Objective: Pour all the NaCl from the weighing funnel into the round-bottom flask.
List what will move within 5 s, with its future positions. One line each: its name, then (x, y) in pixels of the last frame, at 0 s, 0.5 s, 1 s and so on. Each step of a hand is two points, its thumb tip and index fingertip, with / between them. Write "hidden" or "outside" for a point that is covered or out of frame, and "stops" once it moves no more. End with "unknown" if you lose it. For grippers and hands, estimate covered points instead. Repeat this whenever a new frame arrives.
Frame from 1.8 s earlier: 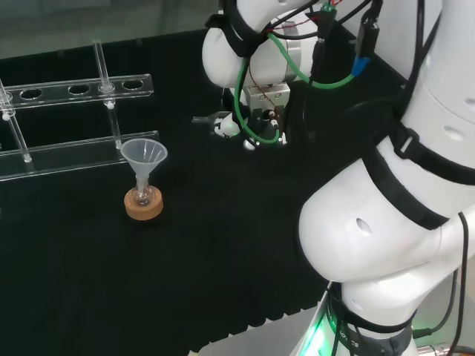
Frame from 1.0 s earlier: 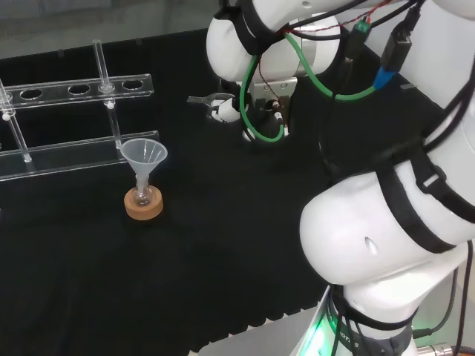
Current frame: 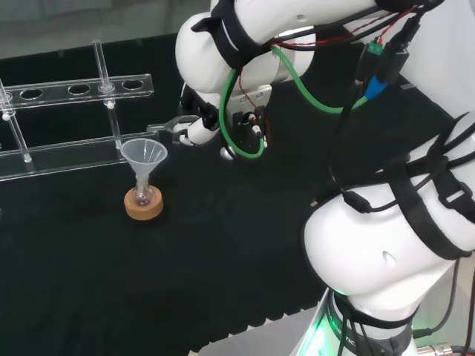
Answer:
robot hand: (182, 139)/(178, 128) (178, 145)/(173, 136) (185, 142)/(180, 133) (187, 142)/(181, 133) (190, 141)/(183, 133) (187, 139)/(180, 131) (185, 135)/(177, 128) (186, 131)/(177, 125) stops

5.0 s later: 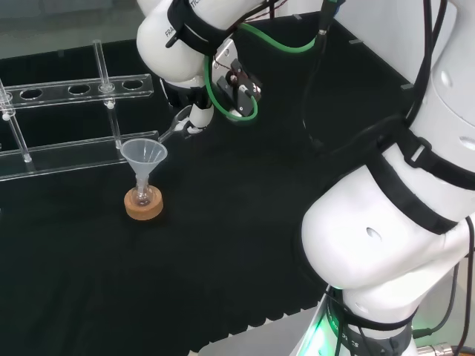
clear glass weighing funnel: (177, 122) (172, 123) (168, 125) (164, 127) (162, 128) stops
robot hand: (189, 131)/(178, 127) (185, 131)/(174, 127) (181, 132)/(170, 128) (177, 133)/(166, 129) (175, 135)/(163, 131) (176, 134)/(164, 131) (177, 133)/(164, 130) (178, 132)/(165, 129) stops

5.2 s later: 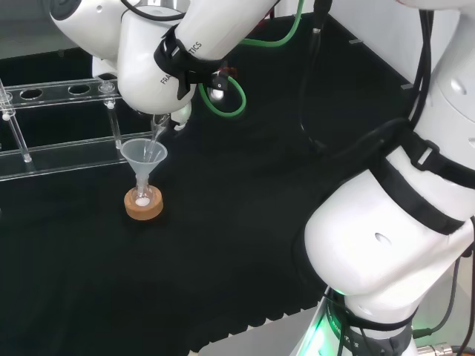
clear glass weighing funnel: (158, 128) (156, 129) (157, 128) (158, 125) (160, 122) (160, 122) (160, 123) (159, 123) (155, 125) (149, 132) (148, 139)
robot hand: (177, 128)/(163, 127) (174, 128)/(160, 127) (177, 128)/(161, 125) (178, 124)/(163, 121) (179, 119)/(164, 117) (179, 119)/(165, 117) (179, 120)/(165, 118) (178, 121)/(164, 118) (174, 123)/(159, 120) (168, 129)/(153, 127) (167, 131)/(152, 128)

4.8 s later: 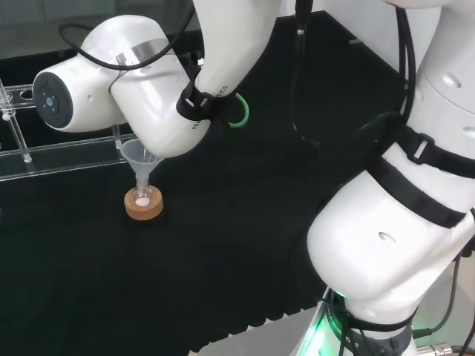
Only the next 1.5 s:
clear glass weighing funnel: (148, 139) hidden hidden (152, 93)
robot hand: (167, 136)/(152, 133) (167, 125)/(152, 122) (167, 113)/(152, 110) (169, 100)/(155, 96)

